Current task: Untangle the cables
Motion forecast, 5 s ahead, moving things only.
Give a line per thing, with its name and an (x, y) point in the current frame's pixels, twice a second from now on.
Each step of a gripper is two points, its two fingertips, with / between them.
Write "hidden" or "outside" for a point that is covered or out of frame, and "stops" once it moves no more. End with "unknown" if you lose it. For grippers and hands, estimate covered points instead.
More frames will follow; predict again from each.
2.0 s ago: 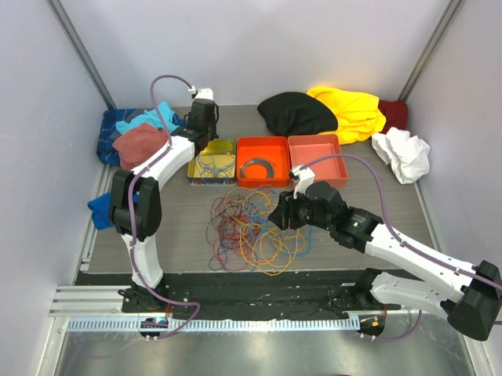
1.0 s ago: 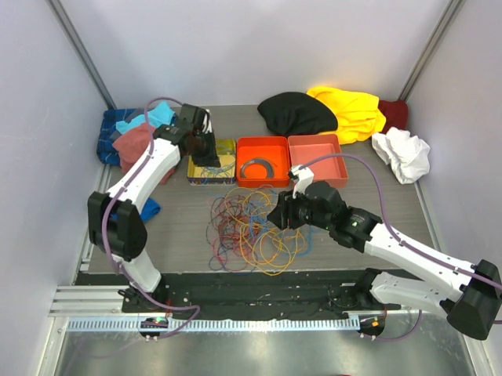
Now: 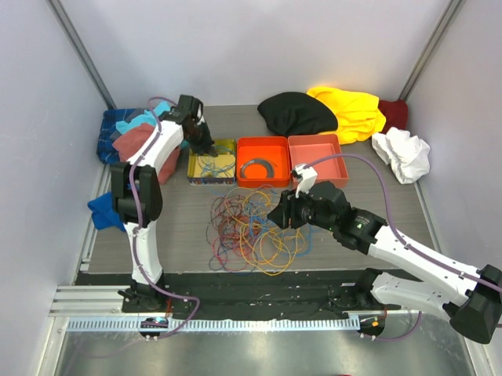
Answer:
thin blue cable: (217, 164) (217, 163) (217, 162) (219, 158) (222, 154) (228, 146) (236, 136) (244, 133) (249, 129) (263, 127) (267, 141)
robot's left gripper: (216, 155)/(216, 155) (210, 146)/(210, 146) (221, 136)/(222, 135) (233, 125)/(233, 125) (238, 123)/(238, 123) (240, 113)/(241, 113) (232, 107)/(232, 107) (248, 106)/(248, 106) (263, 103)/(263, 103) (279, 105)/(279, 105) (262, 120)/(262, 120)
robot's right gripper: (269, 215)/(278, 211) (266, 215)/(277, 210) (244, 195)/(261, 190) (231, 191)/(248, 185) (229, 186)/(249, 178) (232, 164)/(242, 161) (264, 139)/(264, 139) (262, 163)/(278, 158) (257, 182)/(274, 175) (249, 189)/(265, 181) (274, 178)/(274, 178)

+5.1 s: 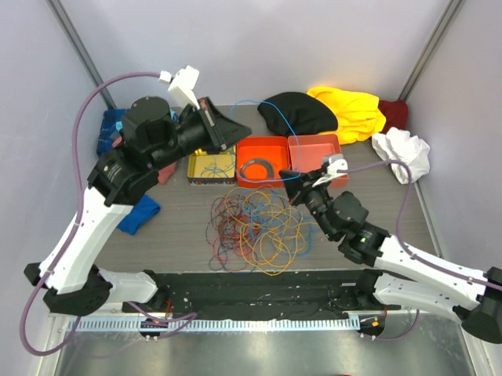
thin blue cable: (267, 143) (280, 161) (286, 170) (283, 164) (275, 163) (260, 172) (259, 167) (257, 161) (255, 154) (233, 126) (224, 129)
robot's left gripper: (251, 129)/(251, 129) (235, 187)/(238, 186) (214, 182)/(238, 177) (222, 186)/(243, 193) (237, 181)/(255, 205) (254, 167)/(273, 194) (263, 157)/(283, 184) (272, 161)/(272, 162) (252, 153)/(253, 153) (223, 130)/(224, 130) (227, 131)/(227, 131)
robot's right gripper: (282, 170)/(283, 170) (297, 160)/(297, 160) (296, 155)/(297, 155) (294, 151)/(294, 151) (286, 155)/(286, 155) (268, 165)/(268, 165) (256, 174)/(257, 174) (264, 180)/(264, 180) (253, 182)/(268, 176) (251, 180)/(270, 174) (269, 186)/(287, 180)

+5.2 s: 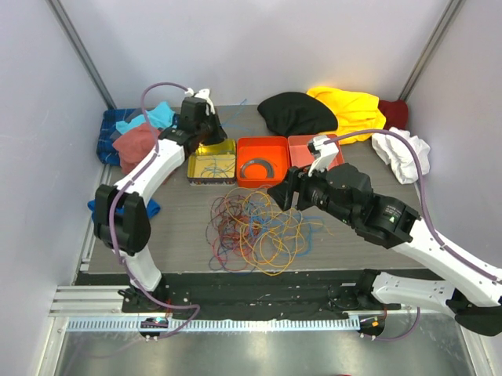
thin blue cable: (221, 130) (213, 145) (210, 150) (208, 153) (212, 155) (216, 155) (220, 156) stops
robot's left gripper: (225, 135)/(225, 135) (215, 151)/(215, 151) (196, 161)/(219, 157) (187, 151)/(214, 151) (185, 147)/(210, 152) (180, 135)/(206, 137) (196, 172)/(222, 173) (197, 174)/(223, 174) (195, 176)/(221, 176) stops
robot's right gripper: (269, 190)/(288, 183) (269, 191)/(288, 184) (268, 193)/(286, 186) (266, 193)/(285, 186) (266, 194)/(284, 186) (265, 194)/(283, 187) (259, 190)/(278, 183) (248, 171)/(264, 171) (246, 155)/(249, 165) (234, 137)/(233, 146) (236, 148)/(236, 157)

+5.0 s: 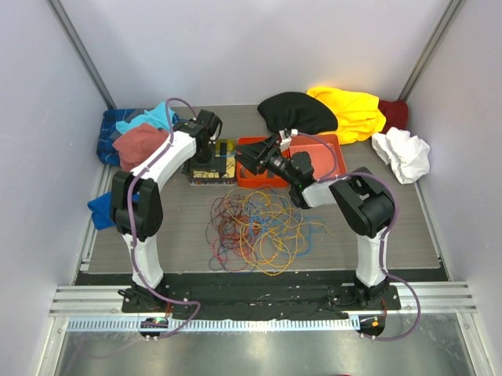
robot's left gripper: (193, 176)/(220, 176) (193, 177)/(219, 177) (193, 180)/(219, 180) (194, 180)/(220, 181) (192, 186)/(219, 187) (193, 190)/(220, 191) (179, 198)/(208, 196) (179, 194)/(207, 189) (174, 191)/(202, 184) stops
robot's right gripper: (235, 148)/(235, 157) (232, 158)/(232, 167) (227, 156)/(228, 166) (229, 152)/(229, 153) (227, 149)/(227, 149) (224, 131)/(224, 131) (224, 142)/(224, 142) (212, 156)/(212, 156) (215, 167)/(221, 167) (212, 160)/(224, 158) (217, 156)/(229, 153)

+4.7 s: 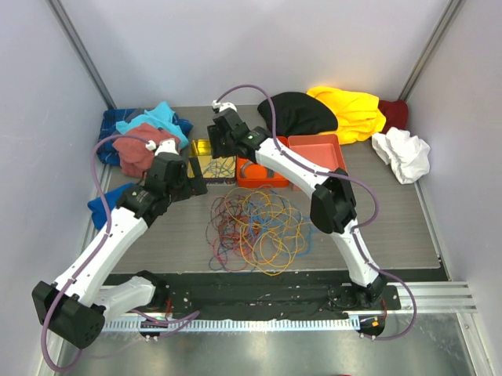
thin blue cable: (258, 219) (258, 219) (258, 219) (258, 219) (258, 219) (262, 200) (267, 173) (265, 177) (264, 184) (263, 182) (247, 169)
robot's left gripper: (176, 190)/(204, 183) (178, 188)/(205, 181) (198, 200)/(222, 194) (235, 205)/(259, 203) (249, 219)/(265, 221) (253, 220)/(253, 220) (255, 157)/(255, 157) (256, 158)/(256, 158) (262, 172)/(263, 172) (259, 172)/(259, 172) (227, 150)/(228, 151)
robot's right gripper: (213, 153)/(225, 150) (228, 162)/(241, 159) (274, 169)/(288, 167) (295, 205)/(308, 204) (295, 207)/(308, 206) (296, 209)/(309, 208) (290, 207)/(301, 205) (288, 189)/(299, 186) (271, 176)/(282, 172) (272, 174)/(279, 173) (293, 177)/(301, 177)

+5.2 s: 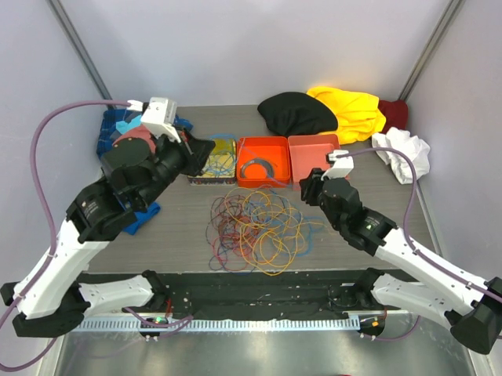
thin blue cable: (238, 162) (224, 151) (212, 155) (212, 156) (213, 159) (216, 163) stops
robot's left gripper: (214, 141)/(214, 141) (214, 127)/(214, 127) (205, 119)/(205, 119) (201, 117)/(202, 117) (205, 135)/(205, 135) (211, 152)/(211, 152) (192, 140)/(211, 136) (191, 173)/(220, 170) (202, 217)/(229, 211) (204, 233)/(228, 228) (203, 228)/(218, 223)
robot's right gripper: (301, 181)/(310, 181) (303, 181)/(314, 180) (308, 185)/(320, 184) (308, 186)/(320, 184) (306, 187)/(317, 186) (305, 187)/(317, 186) (304, 188)/(316, 187) (304, 191)/(316, 190) (291, 209)/(302, 209) (285, 213)/(295, 212) (285, 214)/(294, 213)

